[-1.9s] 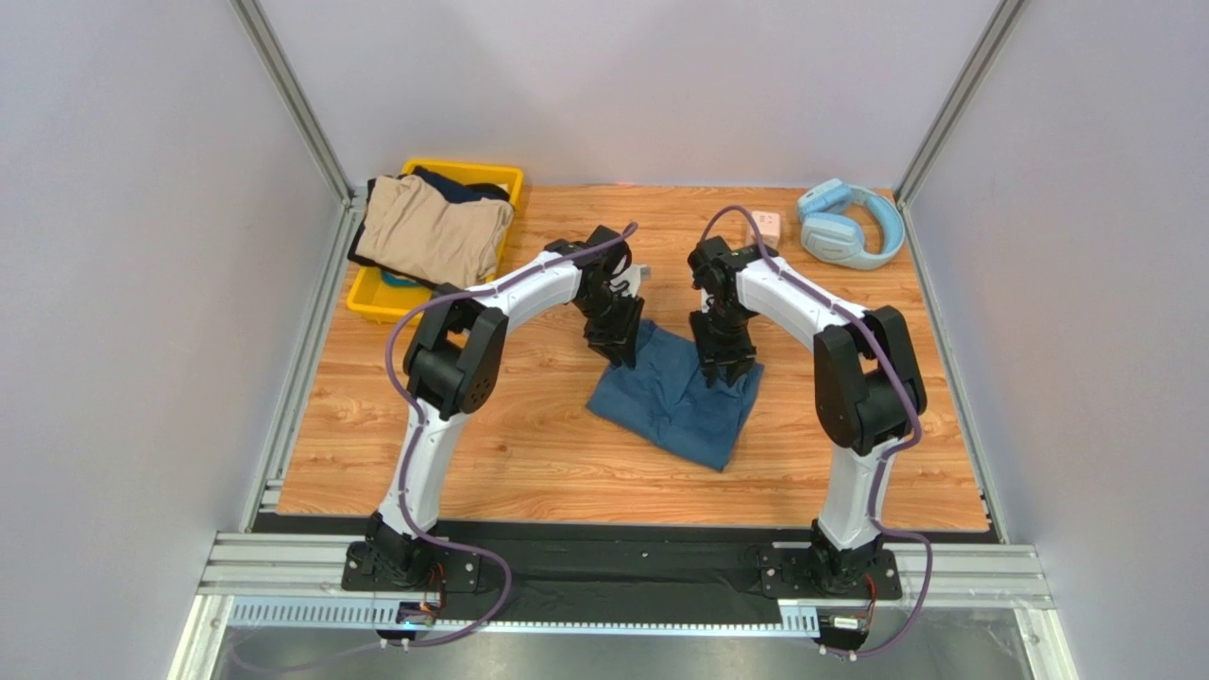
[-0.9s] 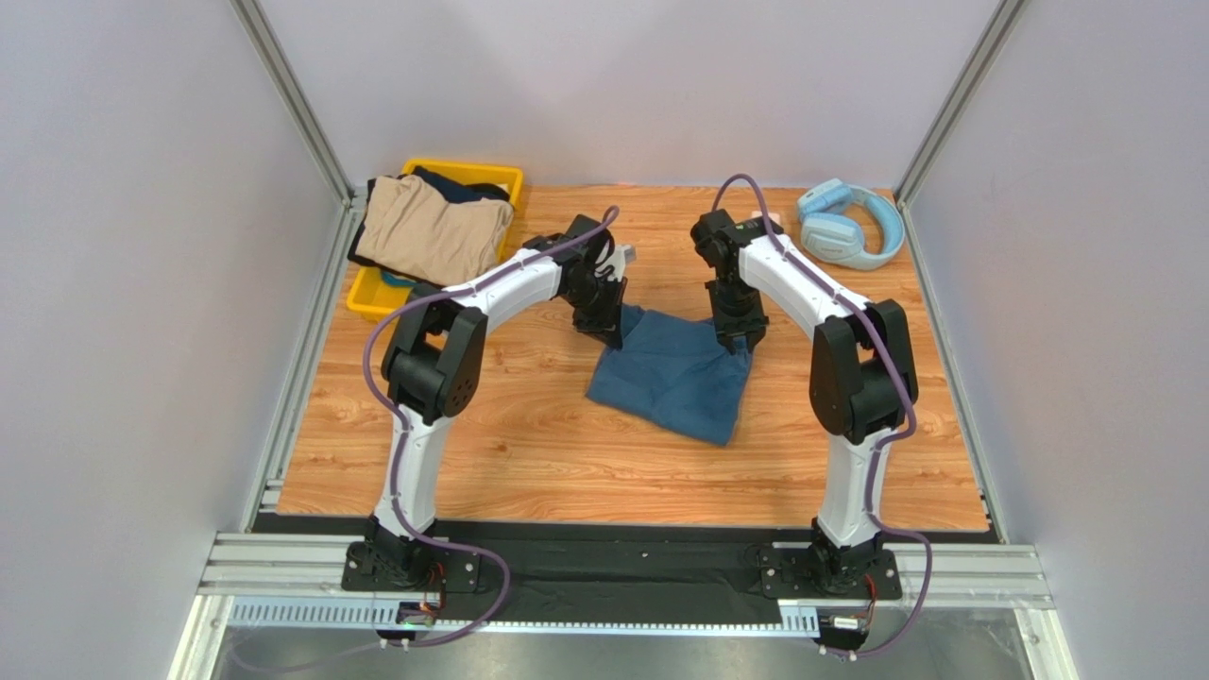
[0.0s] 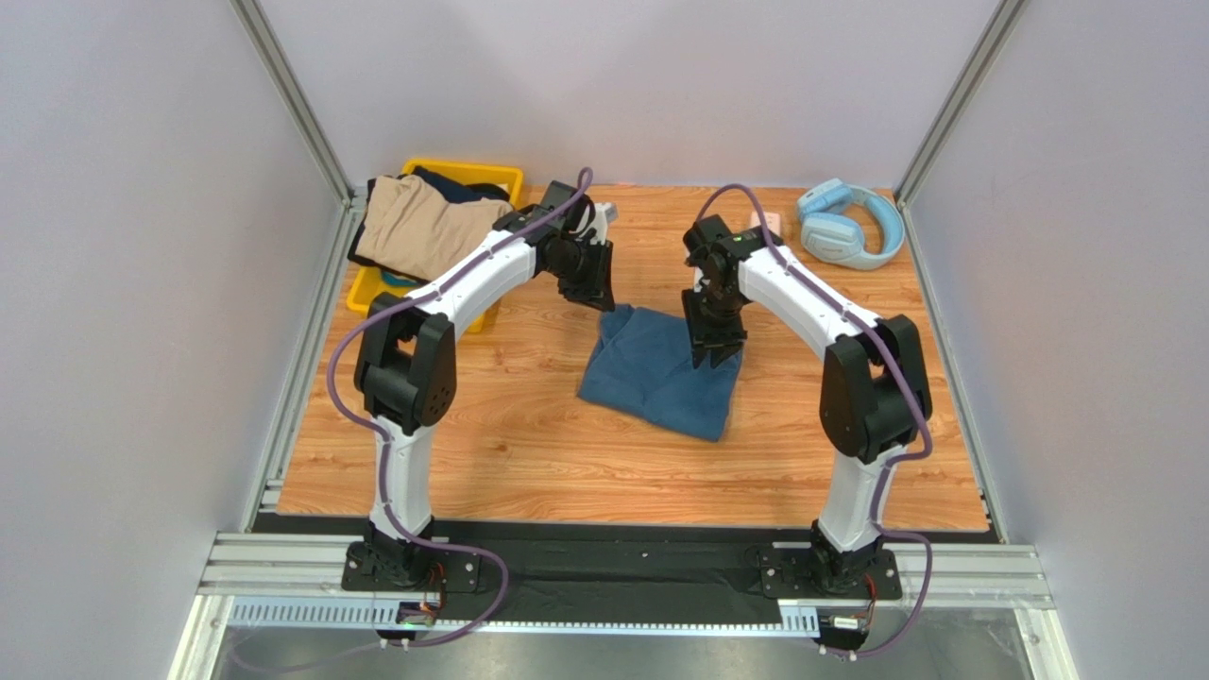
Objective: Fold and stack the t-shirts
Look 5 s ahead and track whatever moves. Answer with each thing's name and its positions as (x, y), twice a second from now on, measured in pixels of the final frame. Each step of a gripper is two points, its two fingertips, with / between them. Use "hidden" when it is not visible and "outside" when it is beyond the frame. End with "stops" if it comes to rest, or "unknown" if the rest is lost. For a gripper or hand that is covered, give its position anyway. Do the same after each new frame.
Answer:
folded blue t-shirt: (663, 372) (663, 374) (661, 380) (661, 381) (659, 378) (659, 378) (659, 378) (662, 373) (676, 365) (689, 360) (691, 359)
robot's left gripper: (608, 308)/(614, 309) (623, 322)/(634, 321) (640, 334)/(644, 334) (637, 332)/(637, 332) (618, 311)/(618, 311) (560, 306)/(564, 306) (610, 319)/(610, 319) (621, 371)/(621, 371) (617, 370)/(617, 370) (580, 352)/(583, 352) (589, 370)/(598, 369)
robot's right gripper: (698, 365)/(713, 364) (689, 395)/(703, 395) (686, 401)/(701, 401) (687, 404)/(701, 404) (686, 404)/(701, 405) (690, 390)/(707, 390) (717, 359)/(733, 359) (716, 362)/(730, 362) (732, 347)/(746, 349) (752, 309)/(767, 313) (751, 354)/(768, 361)

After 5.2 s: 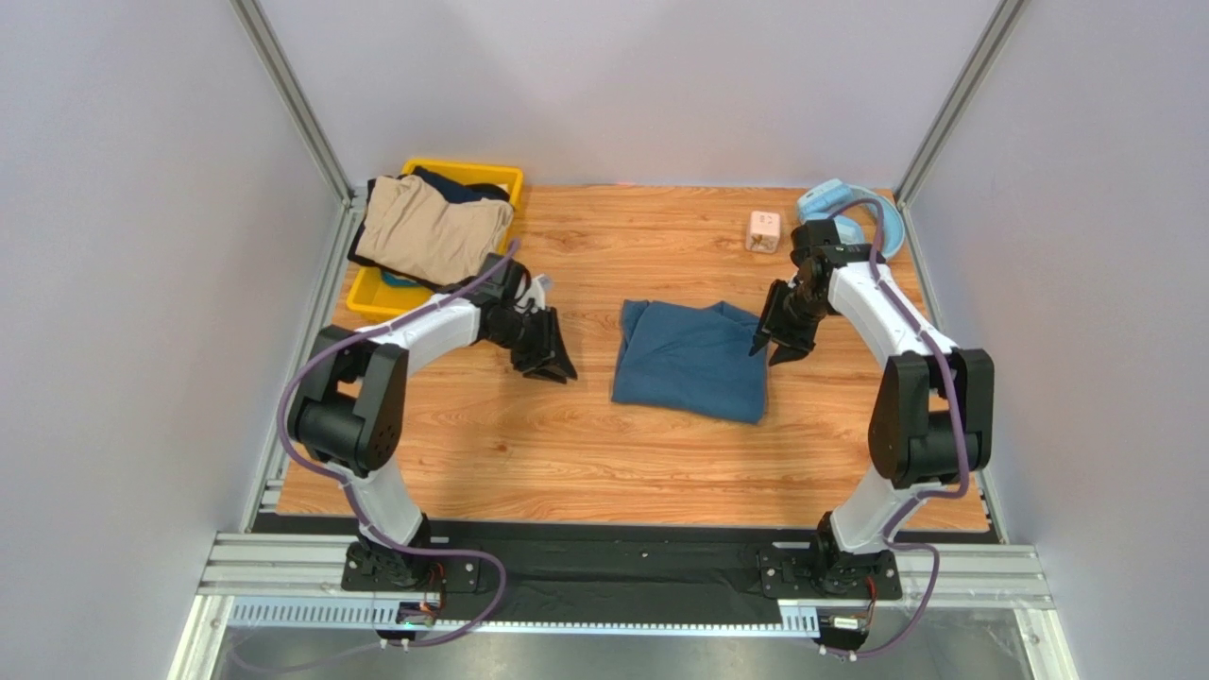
folded blue t-shirt: (691, 359) (691, 359) (691, 359) (691, 359) (691, 359) (701, 360) (734, 361) (775, 356) (818, 359) stops
robot's left gripper: (569, 379)/(578, 376) (562, 355)/(571, 351) (562, 344)/(571, 340) (583, 340)/(598, 330) (623, 373)/(638, 365) (640, 366)/(646, 362) (693, 349)/(693, 349) (733, 352)/(733, 352) (760, 367)/(767, 363) (722, 363)/(747, 350) (649, 340)/(679, 334)
robot's right gripper: (752, 353)/(770, 361) (737, 335)/(753, 346) (723, 342)/(740, 352) (731, 362)/(748, 372) (734, 370)/(751, 379) (740, 376)/(758, 385) (742, 350)/(758, 360) (758, 348)/(774, 360) (767, 367)/(783, 378) (762, 375)/(776, 385) (740, 362)/(752, 372)

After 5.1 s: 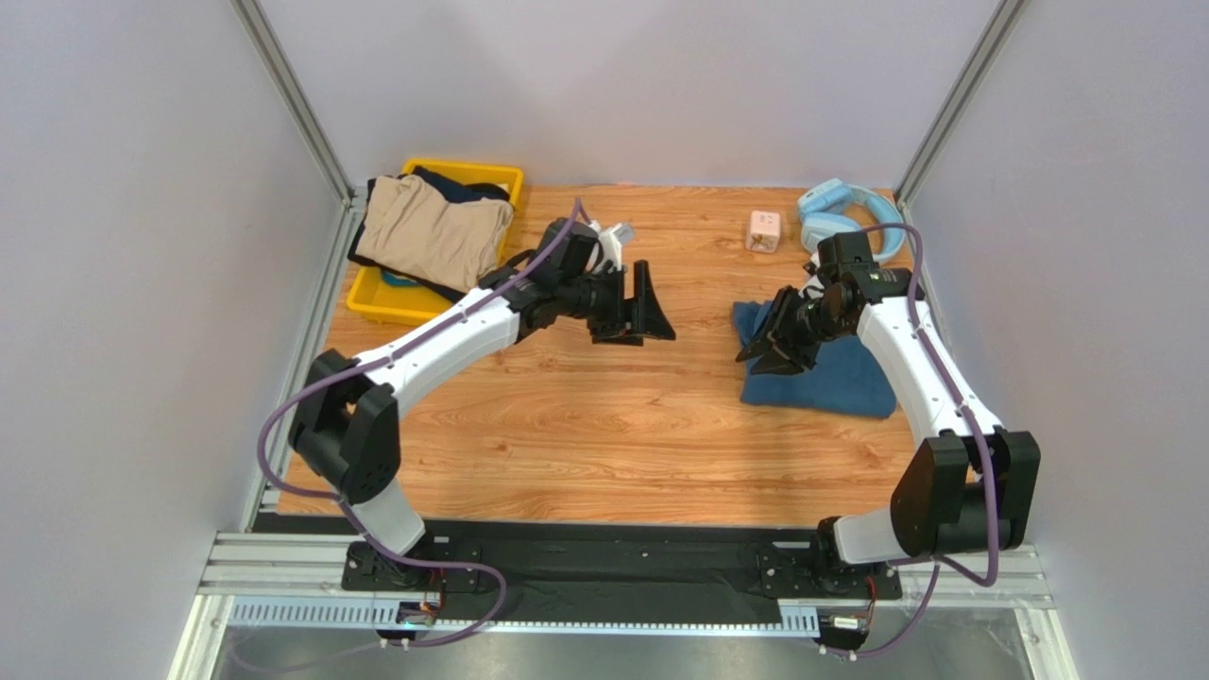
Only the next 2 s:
robot's left gripper: (644, 340)/(673, 334) (561, 349)/(591, 339) (550, 358)/(579, 343) (542, 350)/(570, 333) (538, 348)/(565, 330)
robot's right gripper: (738, 359)/(751, 369) (693, 346)/(705, 353) (633, 342)/(646, 347) (623, 330)/(636, 335) (604, 320)/(617, 324)

